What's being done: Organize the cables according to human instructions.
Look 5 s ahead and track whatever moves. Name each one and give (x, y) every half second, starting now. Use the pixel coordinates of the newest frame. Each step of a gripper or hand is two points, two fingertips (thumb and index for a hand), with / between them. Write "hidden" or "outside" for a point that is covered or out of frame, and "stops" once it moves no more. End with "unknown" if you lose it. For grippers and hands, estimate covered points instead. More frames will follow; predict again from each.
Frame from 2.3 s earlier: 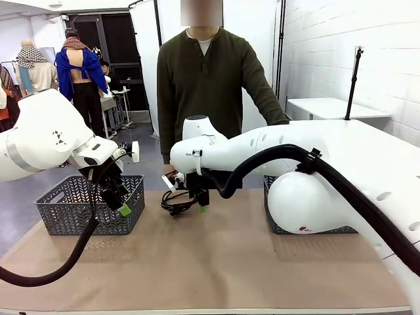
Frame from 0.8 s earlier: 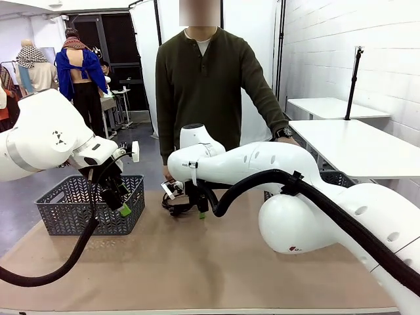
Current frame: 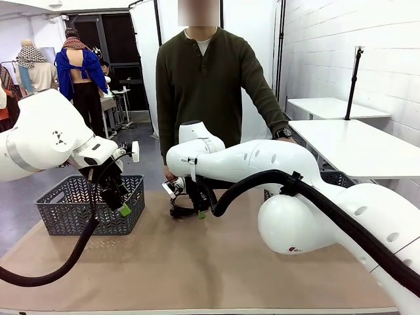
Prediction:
coiled black cable: (188, 203) (191, 204) (193, 194) (198, 187) (205, 180) (210, 168) (215, 157) (230, 158) (237, 160) (239, 161) (251, 156)
hand on the right: (289, 154)/(303, 157) (289, 154)/(303, 157) outside outside (256, 175)/(261, 177) (250, 175)/(254, 178) (244, 176)/(247, 178) stops
robot's right gripper: (199, 210)/(203, 216) (200, 210)/(201, 212) (197, 198)/(198, 200) (208, 191)/(209, 193) (215, 184)/(216, 185) (217, 165)/(218, 167) (218, 157)/(219, 160) (231, 165)/(232, 168) (242, 164)/(243, 167) (240, 167)/(241, 169) (254, 160)/(255, 162)

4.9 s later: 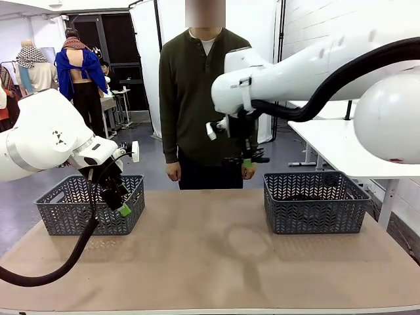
coiled black cable: (245, 158) (269, 151) (280, 156) (296, 160) (304, 168) (305, 173) (307, 179) (308, 188) (308, 207) stops
robot's right gripper: (247, 164)/(247, 166) (273, 156)/(273, 158) (285, 160)/(285, 162) (298, 164)/(299, 166) (307, 172)/(308, 175) (308, 177)/(309, 179) (308, 181)/(309, 183) (307, 181)/(308, 184) (306, 173)/(310, 183) (305, 167)/(311, 180) (305, 166)/(310, 180)

